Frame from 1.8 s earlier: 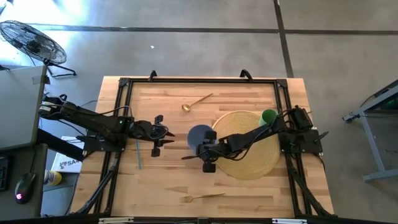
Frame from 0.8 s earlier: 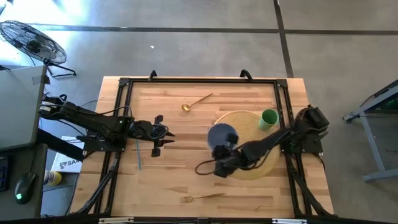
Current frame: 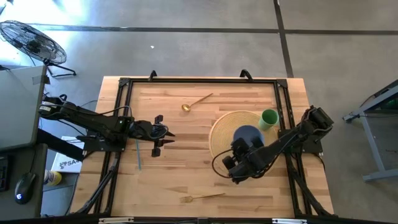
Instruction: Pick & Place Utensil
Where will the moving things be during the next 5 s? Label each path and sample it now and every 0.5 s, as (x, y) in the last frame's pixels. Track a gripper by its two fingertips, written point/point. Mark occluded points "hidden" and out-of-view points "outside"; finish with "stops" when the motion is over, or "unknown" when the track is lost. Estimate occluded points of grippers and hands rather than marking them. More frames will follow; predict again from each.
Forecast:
robot's right gripper: (235, 146)/(235, 146) (236, 141)/(236, 141) (235, 142)/(235, 141) (235, 141)/(236, 141) (234, 142)/(236, 141) (230, 142)/(235, 138) (214, 150)/(218, 145) (196, 180)/(197, 174) (188, 202)/(187, 195) (189, 211)/(188, 203) (194, 210)/(193, 201)

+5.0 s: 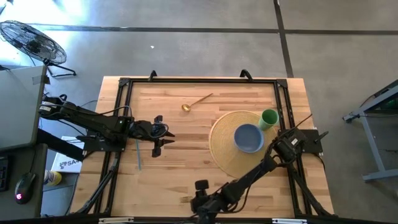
gold fork: (201, 197) (201, 197) (201, 197) (201, 197) (205, 189) (226, 170) (248, 156) (255, 149) (253, 145) stops
robot's right gripper: (194, 210)/(193, 201) (197, 202)/(196, 196) (200, 200)/(200, 195) (200, 198)/(200, 197) (200, 192)/(200, 192) (223, 169)/(223, 168) (248, 154)/(248, 154) (255, 147)/(256, 146) (255, 145)/(255, 145) stops

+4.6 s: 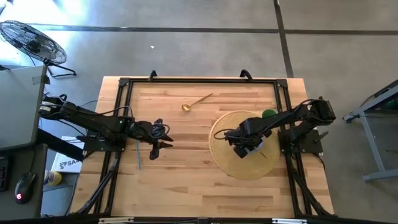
robot's left gripper: (173, 141)/(173, 145) (173, 141)/(173, 145) (173, 141)/(173, 145) (176, 135)/(177, 139) (183, 114)/(185, 118) (188, 98)/(191, 101) (192, 98)/(196, 103) (191, 100)/(196, 105) (191, 104)/(193, 107) (191, 107)/(191, 108) (188, 109)/(188, 109)
robot's right gripper: (253, 145)/(254, 144) (252, 146)/(255, 143) (250, 142)/(254, 139) (230, 135)/(233, 132) (206, 135)/(208, 130) (201, 130)/(204, 125) (201, 131)/(203, 126) (201, 131)/(203, 125) (201, 131)/(203, 126) (200, 133)/(202, 128) (202, 137)/(204, 131)

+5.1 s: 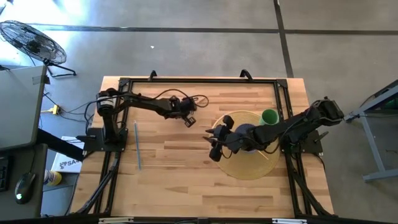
gold spoon: (193, 106) (184, 110) (180, 113) (178, 114) (182, 114) (185, 116) (192, 117) (200, 119) (209, 120) (238, 117) (249, 120)
robot's left gripper: (186, 110)/(186, 110) (181, 114)/(181, 114) (176, 116)/(176, 116) (175, 118)/(175, 118) (178, 118)/(178, 118) (181, 120)/(181, 120) (182, 120)/(182, 120) (182, 122)/(185, 125) (172, 128)/(175, 134) stops
robot's right gripper: (203, 137)/(205, 131) (205, 134)/(208, 129) (199, 124)/(203, 121) (188, 124)/(192, 121) (186, 120)/(190, 118) (189, 108)/(192, 107) (189, 107)/(190, 107) (189, 108)/(189, 108) (208, 108)/(208, 107) (233, 109)/(234, 108) (242, 112)/(242, 112)

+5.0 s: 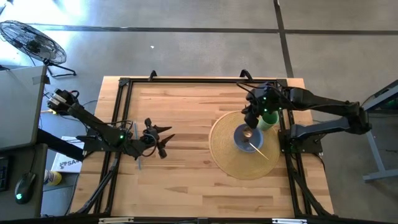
gold spoon: (249, 119) (249, 124) (246, 127) (244, 129) stops
robot's left gripper: (172, 128)/(175, 134) (172, 128)/(175, 134) (172, 129)/(175, 136) (172, 130)/(175, 136) (172, 130)/(175, 136) (171, 132)/(174, 138) (164, 129)/(166, 136) (153, 136)/(154, 142) (149, 147)/(149, 153) (143, 156)/(141, 162) (140, 159)/(137, 165)
robot's right gripper: (241, 112)/(242, 111) (242, 117)/(242, 117) (239, 122)/(239, 121) (234, 123)/(234, 123) (233, 121)/(233, 120) (232, 121)/(233, 120) (232, 120)/(233, 118) (226, 114)/(228, 110) (217, 127)/(218, 122) (216, 130)/(217, 125) (216, 126)/(217, 121)

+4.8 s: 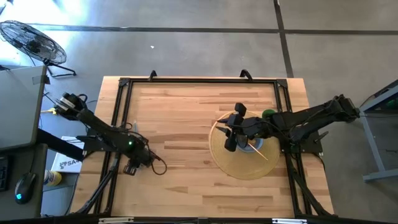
light blue straw: (137, 146) (137, 146) (136, 146) hidden hidden hidden hidden (173, 139) (176, 139) stops
robot's left gripper: (141, 158)/(139, 163) (144, 163)/(140, 169) (147, 165)/(145, 167) (159, 163)/(159, 164) (174, 151)/(174, 151) (178, 138)/(178, 139) (179, 132)/(179, 133) (183, 133)/(183, 134) (184, 133)/(184, 134) (190, 137)/(190, 137) (190, 138)/(190, 138)
robot's right gripper: (216, 127)/(217, 122) (216, 125)/(218, 121) (216, 131)/(217, 126) (203, 143)/(204, 138) (199, 146)/(200, 141) (196, 148)/(198, 144) (194, 153)/(195, 148) (190, 152)/(191, 147) (189, 149)/(191, 140) (187, 145)/(191, 135) (186, 142)/(188, 136)

